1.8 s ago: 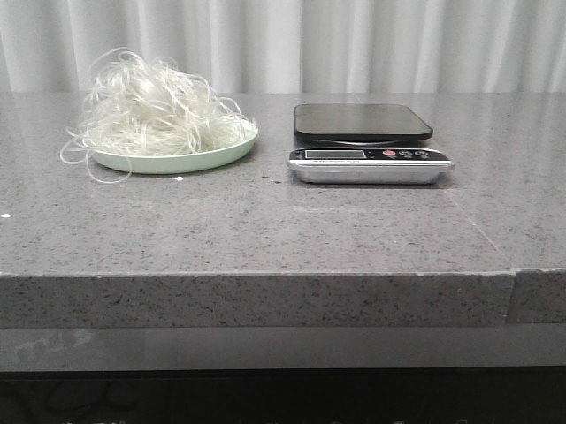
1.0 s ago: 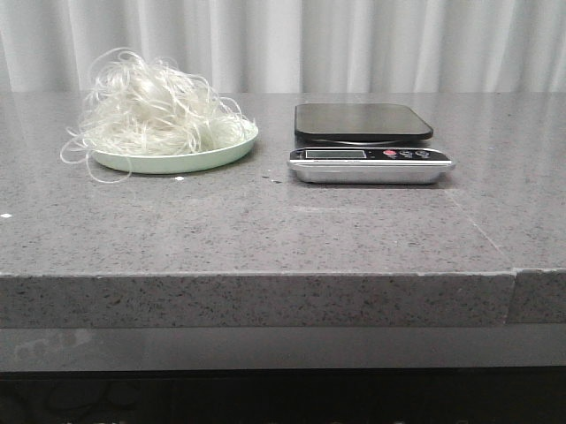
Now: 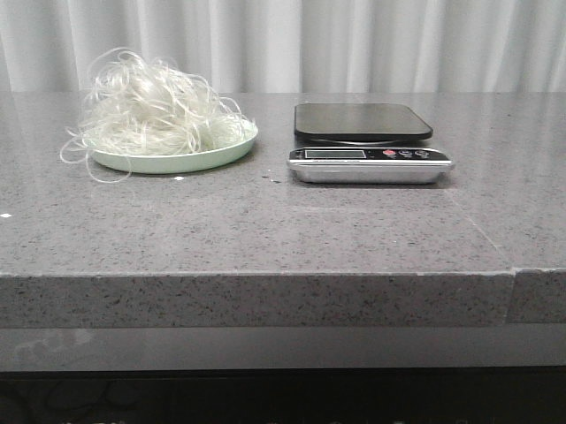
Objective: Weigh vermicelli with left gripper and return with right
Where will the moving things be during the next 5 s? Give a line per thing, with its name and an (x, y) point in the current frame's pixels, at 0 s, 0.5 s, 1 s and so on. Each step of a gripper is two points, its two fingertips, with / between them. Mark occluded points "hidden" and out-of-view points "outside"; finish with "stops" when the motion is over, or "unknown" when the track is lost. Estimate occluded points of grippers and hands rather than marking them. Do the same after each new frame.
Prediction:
white vermicelli bundle: (159, 112) (159, 112) (159, 112) (159, 112) (159, 112) (161, 115) (163, 115) (176, 84) (271, 29) (350, 52) (364, 80)
left gripper: outside outside outside (0, 4)/(32, 11) (75, 42)/(133, 49) (116, 77)/(169, 85) (131, 91)/(170, 99) (150, 43)/(177, 48) outside (341, 24)/(368, 29) outside

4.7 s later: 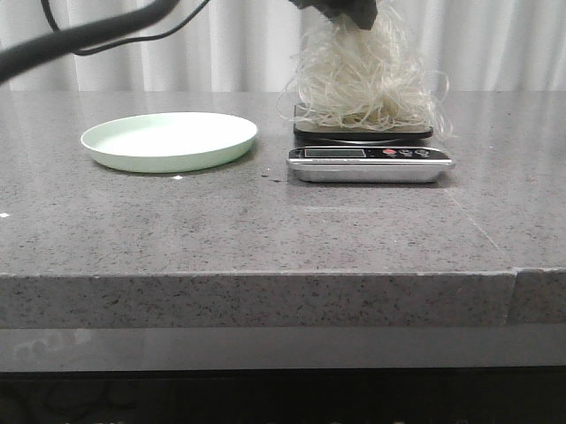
white vermicelli bundle: (365, 79) (363, 81) (362, 82) (361, 82) (361, 82) (361, 82) (361, 83) (361, 84) (359, 87) (357, 90) (363, 18)
right gripper: outside outside outside outside outside outside outside (325, 51)/(385, 44) (330, 62)/(380, 54) (340, 79)/(371, 69) outside

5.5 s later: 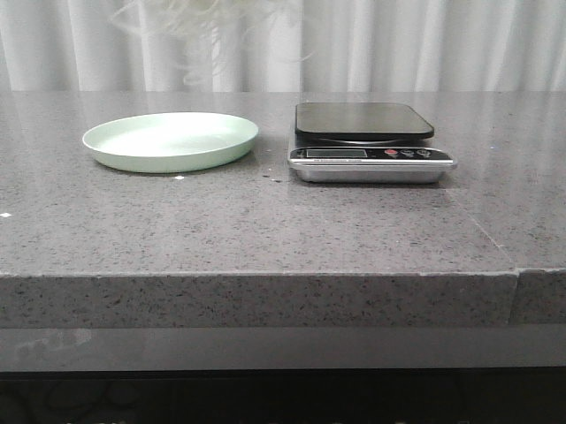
white vermicelli bundle: (207, 11) (169, 72) (167, 110) stops
right gripper: outside (148, 27)/(178, 22) (143, 62)/(185, 57) outside outside outside outside outside outside outside outside

